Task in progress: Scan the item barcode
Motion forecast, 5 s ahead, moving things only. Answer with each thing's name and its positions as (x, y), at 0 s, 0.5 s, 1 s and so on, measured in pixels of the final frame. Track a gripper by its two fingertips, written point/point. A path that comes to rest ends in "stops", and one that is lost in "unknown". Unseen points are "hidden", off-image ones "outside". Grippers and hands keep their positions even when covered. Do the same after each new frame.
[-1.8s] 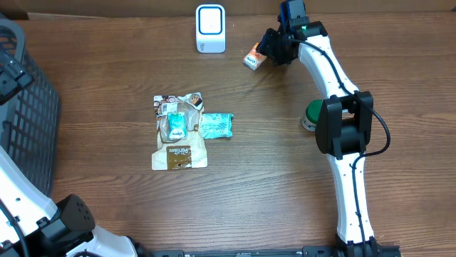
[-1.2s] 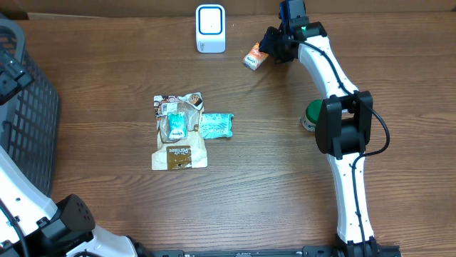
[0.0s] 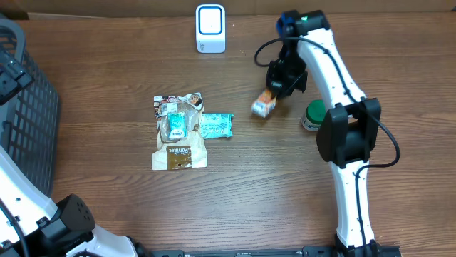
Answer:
orange tissue pack: (264, 104) (249, 131) (249, 131) (249, 131) (249, 133) (252, 124) (252, 113) (252, 110) (252, 110) (252, 111) (250, 116)
robot's right gripper: (274, 101)/(274, 101) (252, 112)/(266, 111) (246, 116)/(269, 107) (241, 123)/(250, 117) (243, 134)/(250, 128) (247, 121)/(252, 118) (250, 108)/(261, 108) (241, 93)/(263, 91) (247, 105)/(260, 94) (257, 107)/(263, 103) (255, 115)/(260, 114)

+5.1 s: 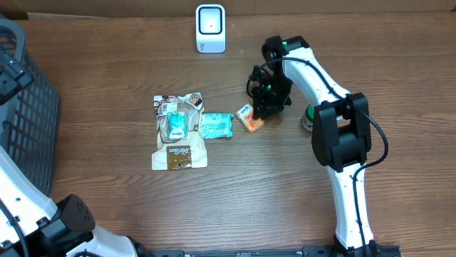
orange tissue pack: (250, 118) (251, 114) (254, 99) (260, 101) (260, 100) (257, 95) (237, 71) (231, 56) (226, 75) (246, 36) hidden
robot's right gripper: (256, 120)/(262, 119) (258, 113)/(258, 113) (259, 90)/(259, 90) (261, 107)/(270, 107) (262, 109)/(272, 110) (264, 112)/(264, 112) (239, 82)/(239, 82) (236, 67)/(236, 67) (230, 83)/(230, 83) (248, 62)/(248, 62) outside

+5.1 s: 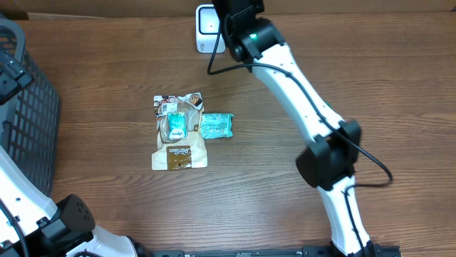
orange tissue pack: hidden hidden hidden (211, 12) (210, 13) (215, 20) (274, 41) (333, 61) (344, 85) (333, 104) (340, 118)
robot's right gripper: outside (232, 6)/(232, 6) (227, 18)/(227, 18) (227, 20)/(227, 20) (227, 21)/(227, 21) (226, 23)/(226, 22) (328, 40)/(328, 40) (370, 72)/(370, 72) (338, 107)/(338, 107) (335, 112)/(335, 112) (362, 112)/(362, 112)

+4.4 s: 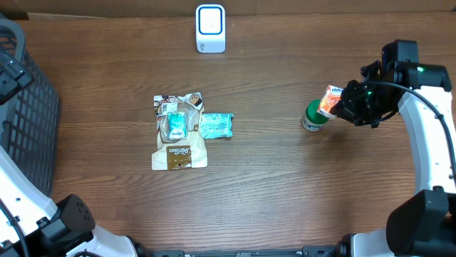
orange tissue pack: (331, 101) (339, 115) (347, 129) (353, 140) stops
light teal wipes packet: (215, 126) (215, 126) (215, 126) (215, 126) (215, 126) (215, 126) (215, 126) (215, 126) (229, 109) (242, 92) (247, 72)
robot's right gripper: (333, 112)/(334, 112) (359, 109)/(359, 109) (346, 124)/(358, 135) (341, 85)/(364, 100) (247, 89)/(272, 95) (223, 116)/(246, 124) (220, 126)/(235, 131) (220, 125)/(229, 128) (233, 128)/(233, 129) (257, 91)/(257, 91) (267, 96)/(267, 96)

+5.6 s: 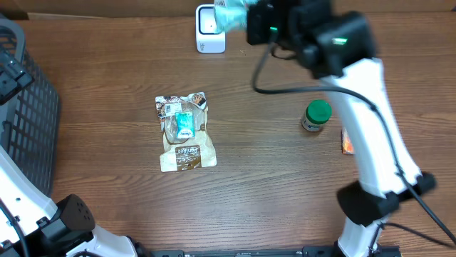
light teal wipes packet: (237, 12) (229, 10) (222, 9) (216, 7) (215, 9) (215, 10) hidden (213, 7) hidden hidden (383, 59)
robot's right gripper: (252, 13)/(252, 13) outside outside (220, 3)/(220, 3) (222, 5)/(222, 4) (218, 13)/(218, 13) outside outside outside (272, 38)/(272, 38) (403, 50)/(403, 50)

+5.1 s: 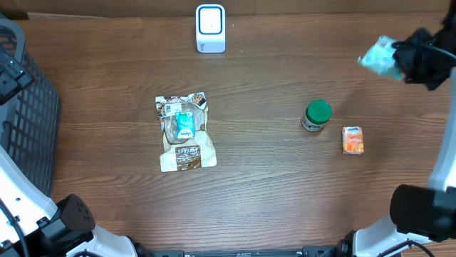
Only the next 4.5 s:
light teal wipes packet: (383, 59) (358, 96) (349, 111) (351, 111) (352, 111) (352, 111) (352, 111) (352, 111) (352, 111) hidden
small teal tissue pack: (185, 125) (185, 125) (185, 125) (185, 125) (185, 125) (185, 125) (185, 125) (185, 124) (182, 113) (202, 64)
robot's right gripper: (401, 62)/(401, 63) (360, 107)/(365, 112) (362, 93)/(379, 104) (274, 58)/(292, 62) (203, 109)/(218, 109) (188, 133)/(199, 132) (187, 135)/(197, 134) (190, 135)/(192, 135) (188, 122)/(188, 122) (208, 80)/(208, 80)

